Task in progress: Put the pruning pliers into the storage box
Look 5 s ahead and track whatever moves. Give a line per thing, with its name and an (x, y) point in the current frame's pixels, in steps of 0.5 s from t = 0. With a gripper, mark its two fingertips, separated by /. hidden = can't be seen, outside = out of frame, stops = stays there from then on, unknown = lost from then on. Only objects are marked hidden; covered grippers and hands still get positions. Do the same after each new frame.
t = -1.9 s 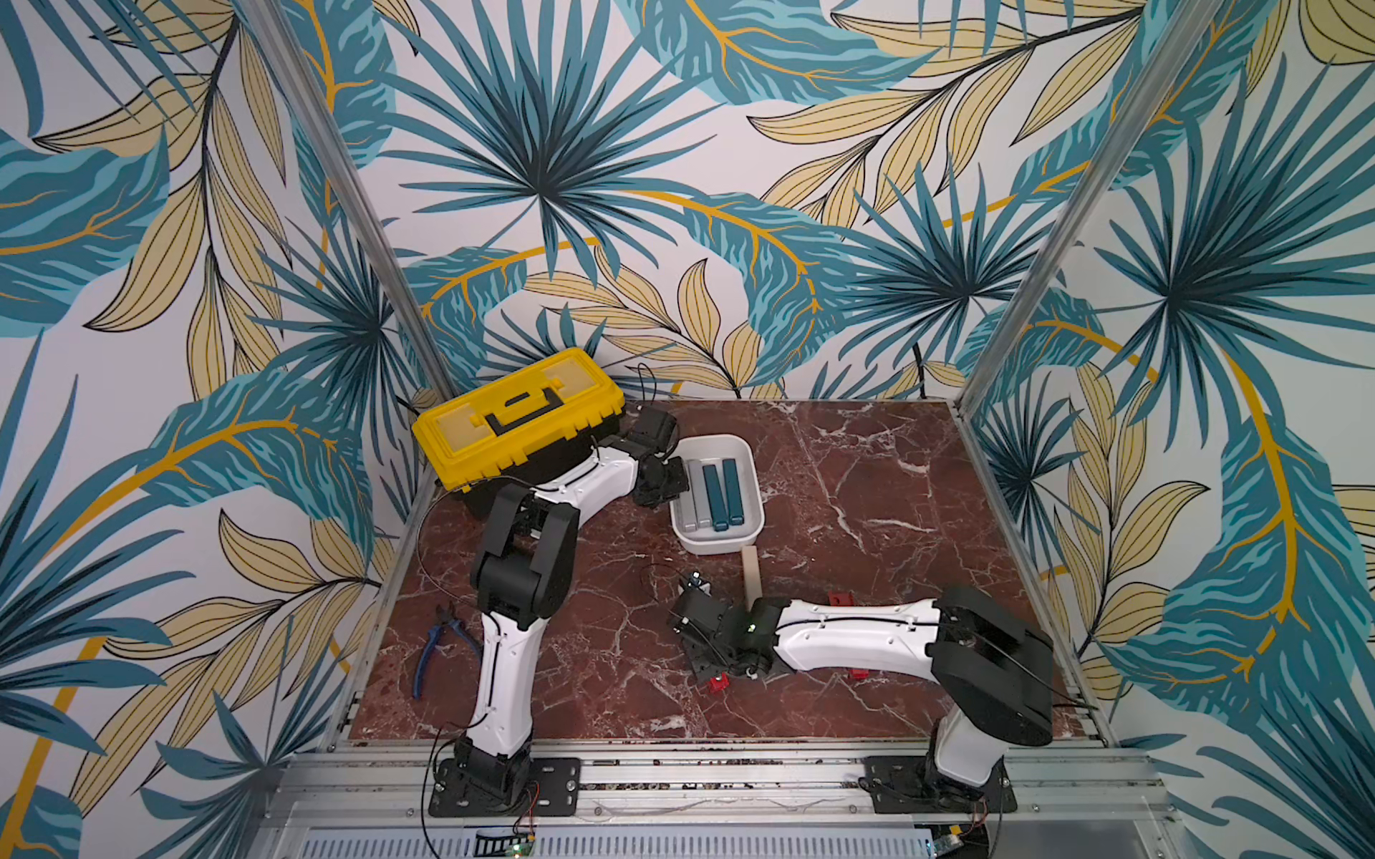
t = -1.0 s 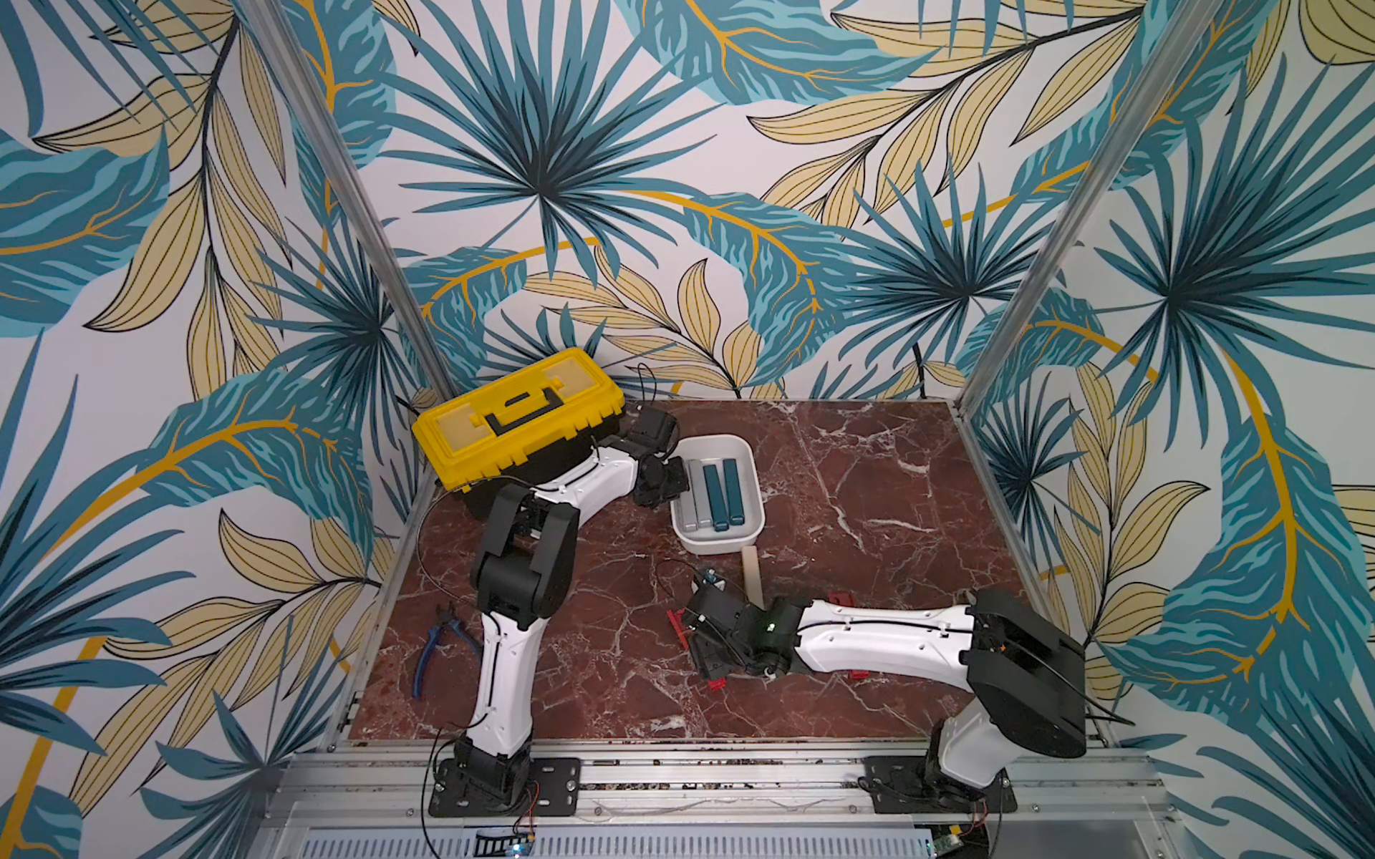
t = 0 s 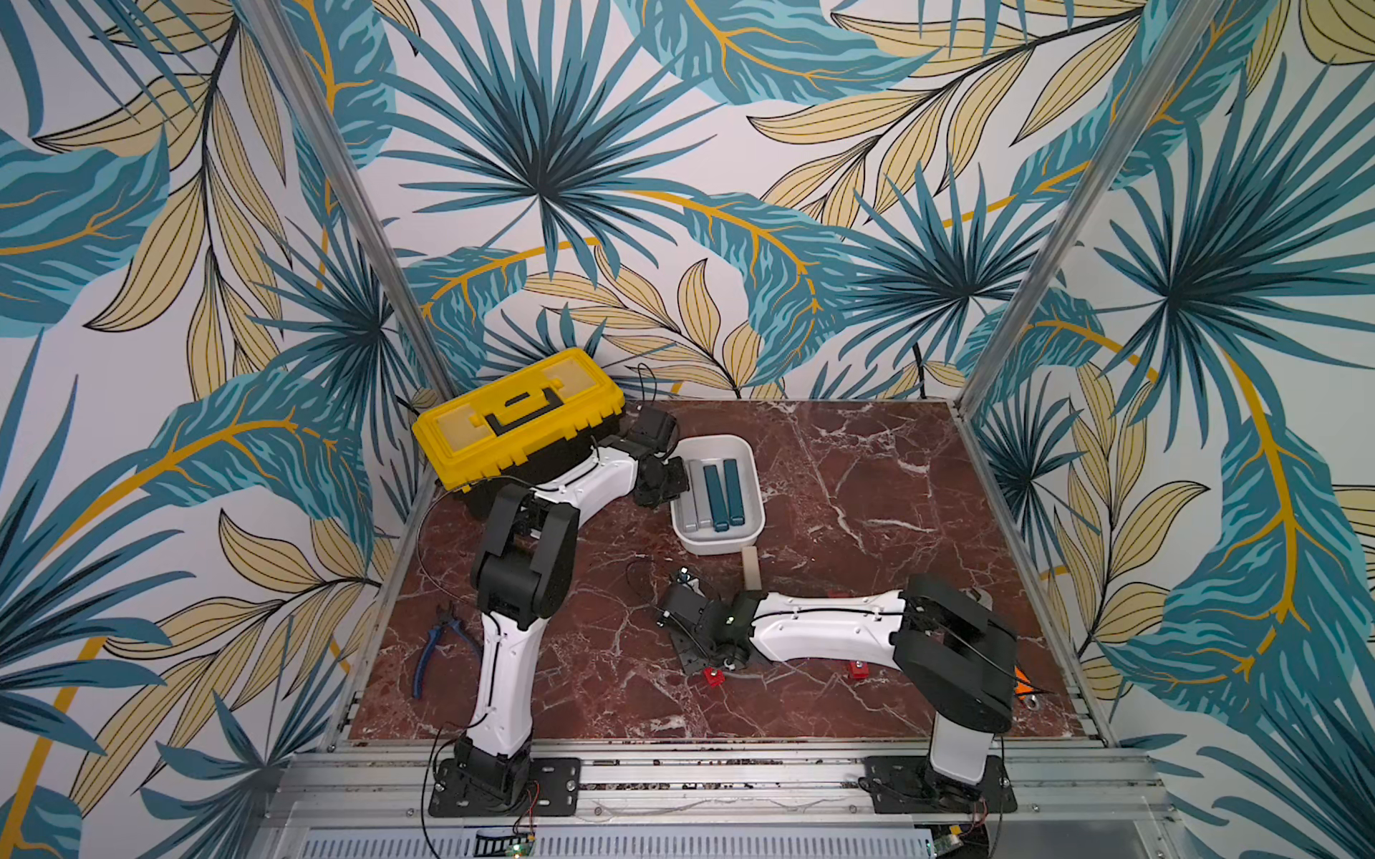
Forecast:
red pruning pliers: (694, 646) (705, 649) (713, 631) (720, 530) (711, 513) (706, 499) (702, 497) stops
robot's right gripper: (686, 646)/(703, 637) (697, 647)/(714, 638) (705, 624)/(722, 615) (712, 525)/(729, 519) (703, 513)/(719, 508) (699, 491)/(715, 487) (696, 495)/(712, 492) stops

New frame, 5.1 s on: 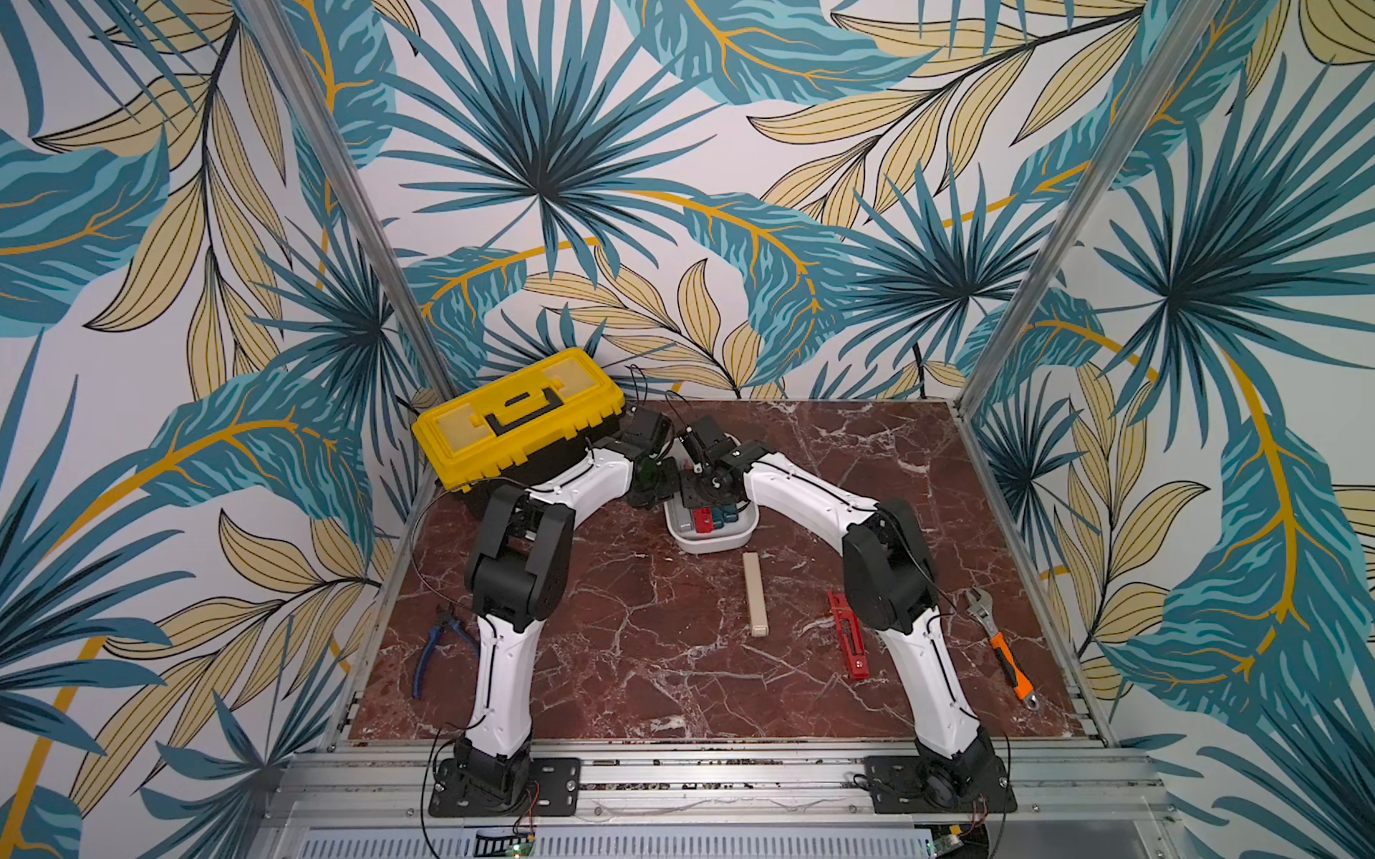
red pruning pliers: (694, 492) (697, 499) (702, 503) (705, 505) (707, 507) stops
robot's right gripper: (687, 495)/(703, 493) (686, 496)/(706, 493) (685, 498)/(708, 495) (687, 499)/(711, 495) (685, 488)/(711, 484) (698, 488)/(726, 483) (743, 517)/(772, 513) (799, 568)/(831, 569) (835, 615)/(869, 619) (841, 639)/(877, 643) (832, 642)/(866, 645)

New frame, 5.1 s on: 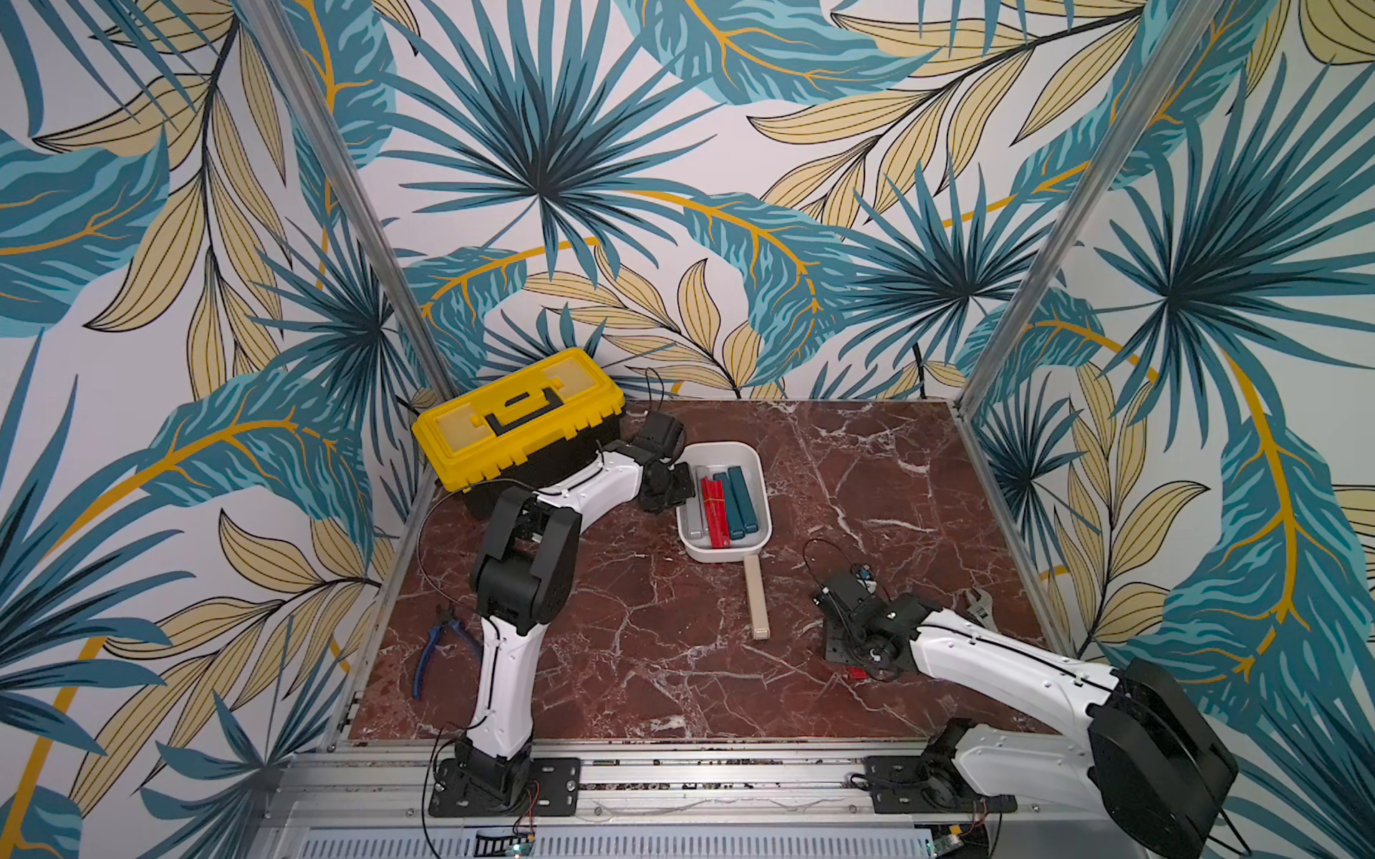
red pruning pliers: (849, 636) (844, 636) (837, 634) (830, 632) (826, 628) stops
robot's right gripper: (830, 641)/(864, 644) (821, 640)/(854, 643) (813, 631)/(845, 633) (819, 626)/(847, 629) (818, 619)/(839, 622) (815, 615)/(834, 618) stops

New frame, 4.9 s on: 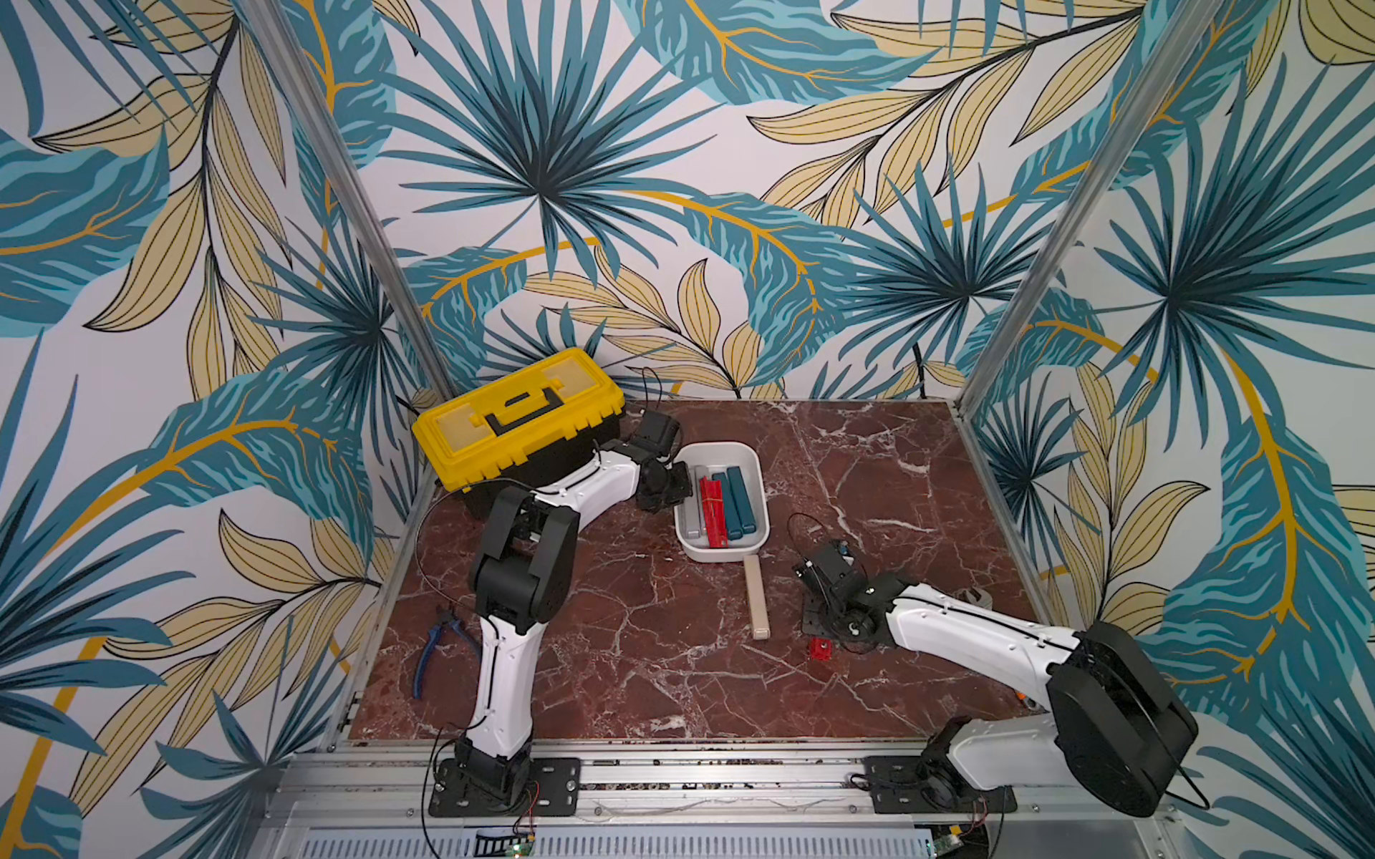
red pruning pliers: (823, 621) (819, 610) (788, 570) (758, 530) (738, 494) (733, 492) (735, 500) stops
robot's right gripper: (812, 615)/(829, 617) (807, 607)/(825, 609) (778, 556)/(796, 556) (749, 526)/(766, 524) (727, 484)/(743, 483) (723, 492)/(737, 490) (726, 501)/(741, 500) (725, 502)/(743, 500) (723, 502)/(747, 500) (725, 489)/(752, 486) (737, 506)/(765, 503)

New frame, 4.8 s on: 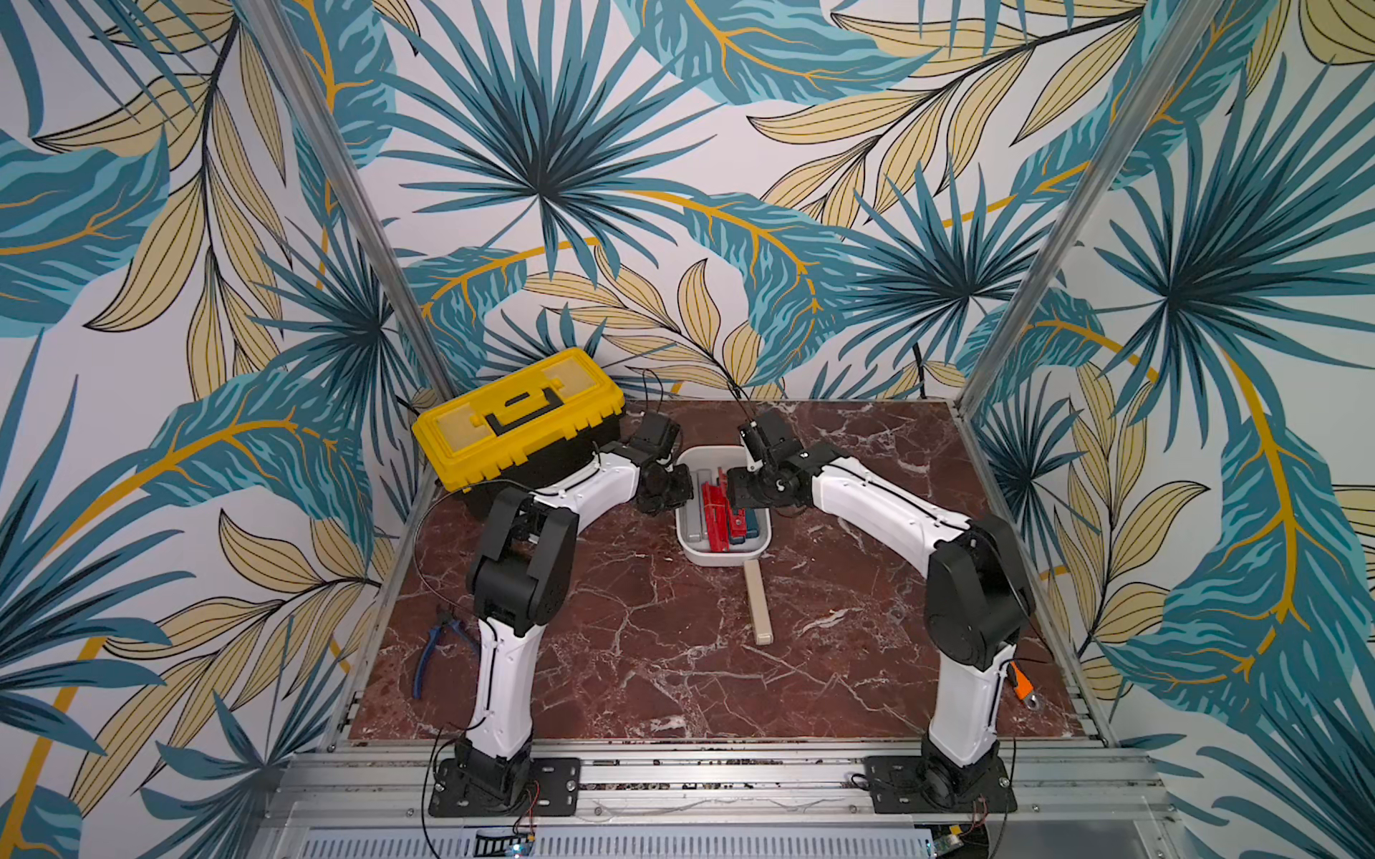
beige pruning pliers: (758, 601) (760, 607) (761, 612) (761, 612) (761, 612) (759, 612) (758, 612) (758, 612) (757, 597) (750, 565) (746, 536)
robot's left gripper: (685, 502)/(687, 501) (688, 503)/(690, 503) (705, 503)/(706, 502) (706, 501)/(707, 500) (706, 501)/(707, 500) (705, 501)/(711, 499) (702, 497)/(726, 489) (683, 494)/(726, 479) (669, 512)/(710, 499) (674, 519)/(705, 502) (673, 527)/(704, 510)
robot's right gripper: (729, 493)/(757, 491) (744, 532)/(772, 530) (748, 558)/(777, 555) (744, 615)/(774, 611) (743, 617)/(769, 614) (748, 615)/(762, 614) (748, 615)/(762, 614) (745, 614)/(759, 612) (742, 599)/(756, 597) (731, 563)/(746, 561) (736, 533)/(750, 531)

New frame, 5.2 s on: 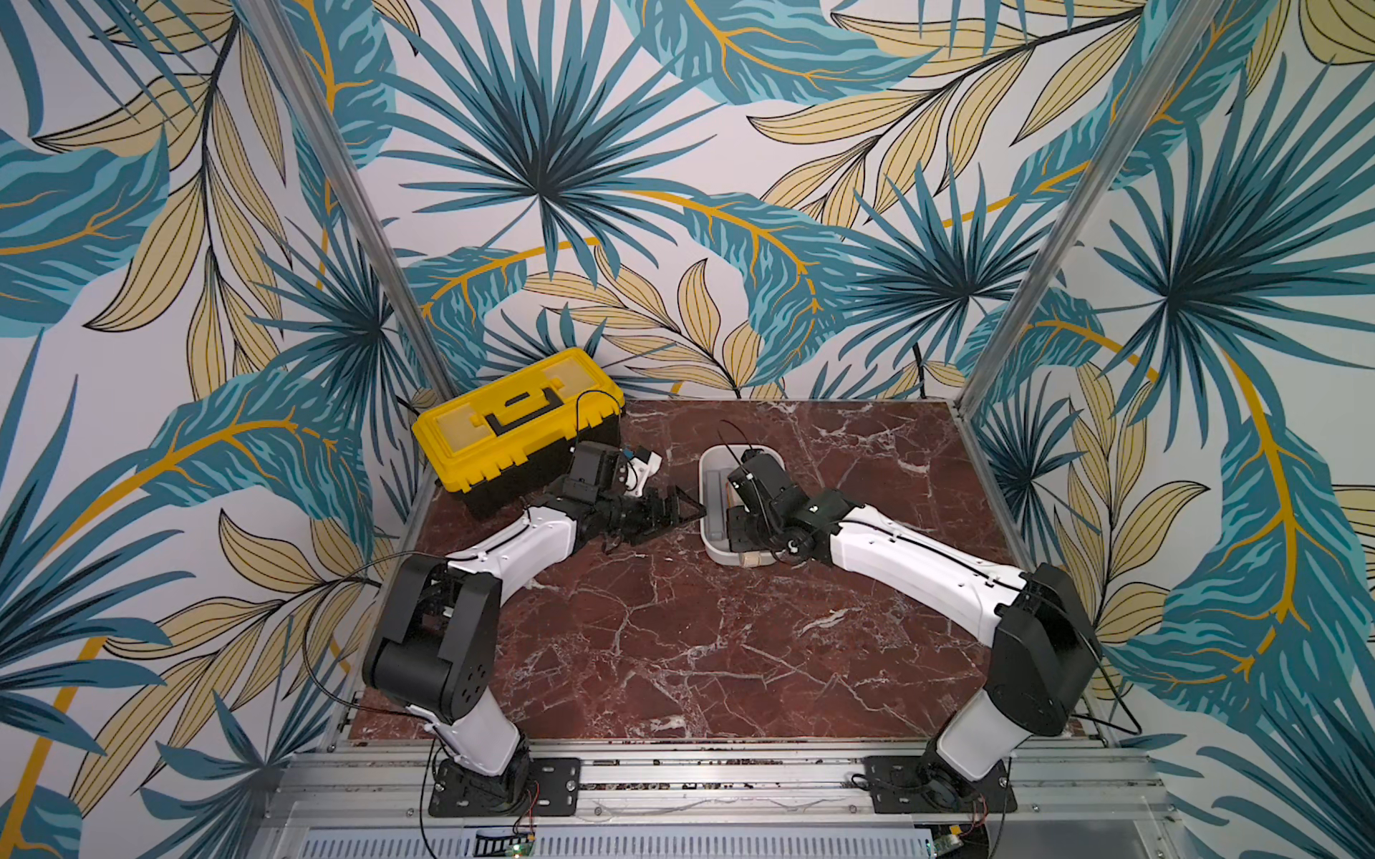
beige pruning pliers: (746, 526) (733, 511) (725, 502) stops
robot's right gripper: (733, 526)/(747, 524) (721, 513)/(735, 512) (713, 507)/(726, 506) (703, 503)/(716, 502) (709, 499)/(722, 498) (713, 504)/(726, 503) (711, 503)/(723, 502) (709, 503)/(725, 502) (709, 497)/(728, 496) (713, 490)/(734, 489) (744, 492)/(769, 491)

